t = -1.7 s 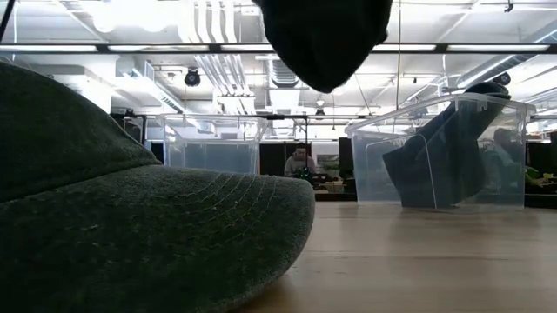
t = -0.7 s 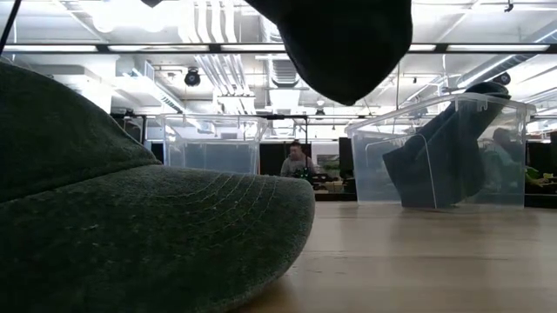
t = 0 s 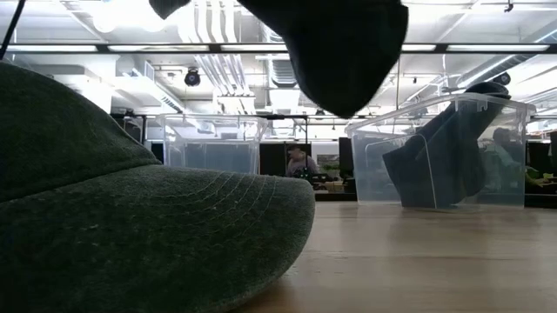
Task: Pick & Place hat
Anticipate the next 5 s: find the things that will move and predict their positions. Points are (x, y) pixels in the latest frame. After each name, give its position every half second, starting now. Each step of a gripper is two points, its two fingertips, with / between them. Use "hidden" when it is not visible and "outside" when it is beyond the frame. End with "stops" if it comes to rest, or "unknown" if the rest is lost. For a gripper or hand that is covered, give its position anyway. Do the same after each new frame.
navy baseball cap: (331, 37) (337, 30) (343, 23) (332, 41) (317, 64) (305, 86) (308, 90) (308, 92) (331, 91) (370, 87) (408, 83)
robot's left gripper: outside outside outside outside (267, 29)/(267, 30) (272, 57)/(272, 58) (275, 61)/(275, 61) (274, 62)/(274, 62) (277, 56)/(276, 60) (275, 26)/(275, 34) (305, 12)/(308, 8)
robot's right gripper: outside/(328, 15) (353, 12)/(361, 23) (333, 19)/(339, 31) outside outside (336, 19)/(348, 38) (309, 52)/(320, 69) (304, 60)/(310, 68) (315, 68)/(315, 68) (389, 54)/(389, 54) (473, 45)/(473, 45)

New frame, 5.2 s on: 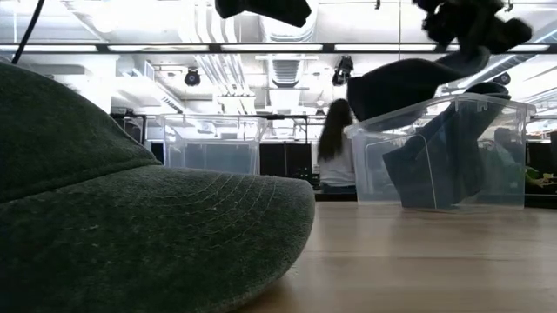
navy baseball cap: (411, 88) (406, 113) (416, 126) (418, 133) (419, 139) stops
olive green baseball cap: (109, 200) (109, 200) (109, 200) (109, 200) (109, 200) (111, 199) (113, 198) (115, 197) (244, 174) (274, 174) (274, 174)
robot's left gripper: (305, 6)/outside outside (284, 11)/(289, 3) (272, 38)/(277, 34) (274, 41)/(277, 38) (174, 69)/(169, 67) (7, 81)/outside outside (52, 152)/(42, 141) outside (34, 186)/(25, 176)
robot's right gripper: (469, 62)/(469, 62) (456, 85)/(456, 85) (468, 89)/(468, 89) (458, 78)/(466, 81) (449, 74)/(463, 81) (450, 12)/(461, 24) outside (336, 11)/(347, 40) (251, 102)/(265, 127) (229, 146)/(246, 172) (158, 131)/(173, 161)

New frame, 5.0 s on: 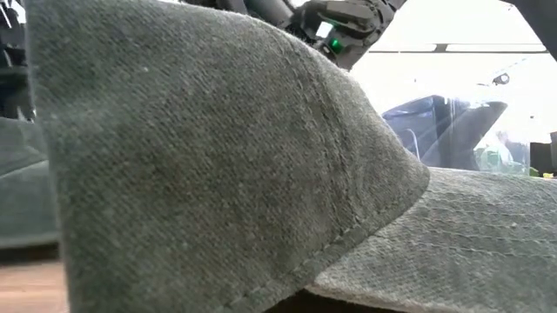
olive green baseball cap: (57, 184) (88, 149) (163, 70) (198, 16) (187, 0) (205, 0) (196, 17) (216, 57) hidden hidden hidden
robot's left gripper: (34, 186)/(25, 176) (106, 72)/(98, 57) outside outside outside outside outside outside outside (145, 23)/(149, 20) (146, 64)/(152, 60)
robot's right gripper: (158, 131)/(173, 161) (138, 30)/(144, 55) outside outside outside outside outside (250, 33)/(250, 33) (235, 92)/(235, 92) (254, 118)/(254, 118) (257, 120)/(256, 118)

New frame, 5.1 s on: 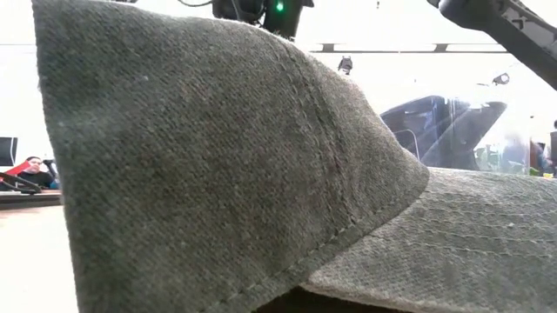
olive green baseball cap: (278, 174) (278, 174) (278, 174) (278, 174) (278, 174) (278, 174) (278, 174) (278, 174) (278, 174) (278, 174) (209, 170)
robot's left gripper: (148, 61)/(153, 57) (148, 57)/(152, 54) (148, 57)/(152, 54) (147, 57)/(152, 54) (148, 57)/(153, 54) (143, 61)/(146, 57) (184, 40)/(178, 29) (221, 63)/(213, 47) (218, 87)/(208, 70) (193, 164)/(181, 147) (212, 206)/(201, 195)
robot's right gripper: (263, 125)/(261, 122) (266, 99)/(262, 92) (226, 94)/(234, 95) (232, 112)/(232, 112) (251, 115)/(251, 113) (270, 98)/(270, 97) (318, 23)/(323, 40) outside outside (507, 135)/(550, 200) (398, 121)/(413, 165)

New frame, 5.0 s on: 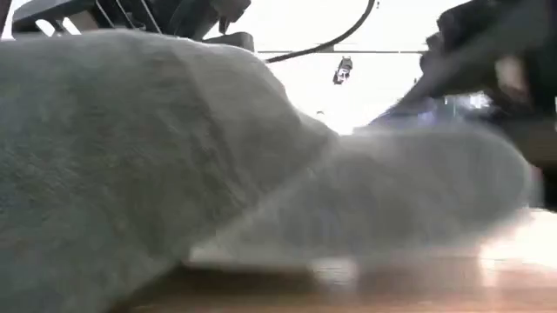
olive green baseball cap: (209, 170) (294, 120) (231, 30) (184, 10) (161, 17) (163, 23) (202, 24) (240, 79) (251, 104) (255, 122) (256, 130)
robot's left gripper: (212, 206)/(201, 195) (206, 31)/(199, 21) outside (127, 17)/(127, 11) outside (224, 38)/(225, 30) outside outside outside stops
robot's right gripper: (398, 121)/(413, 165) (374, 48)/(374, 48) outside outside outside outside (269, 6)/(269, 5) (275, 66)/(275, 65) (287, 102)/(287, 102) (289, 117)/(288, 116) (292, 105)/(287, 94)

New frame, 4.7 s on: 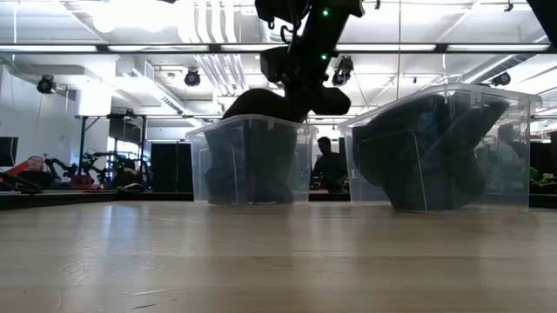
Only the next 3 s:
robot's left gripper: outside outside (178, 16)/(178, 11) (138, 16)/(140, 7) outside outside outside
robot's right gripper: (291, 122)/(288, 117) (295, 96)/(291, 86) (308, 73)/(308, 73) (406, 27)/(407, 42) outside outside outside

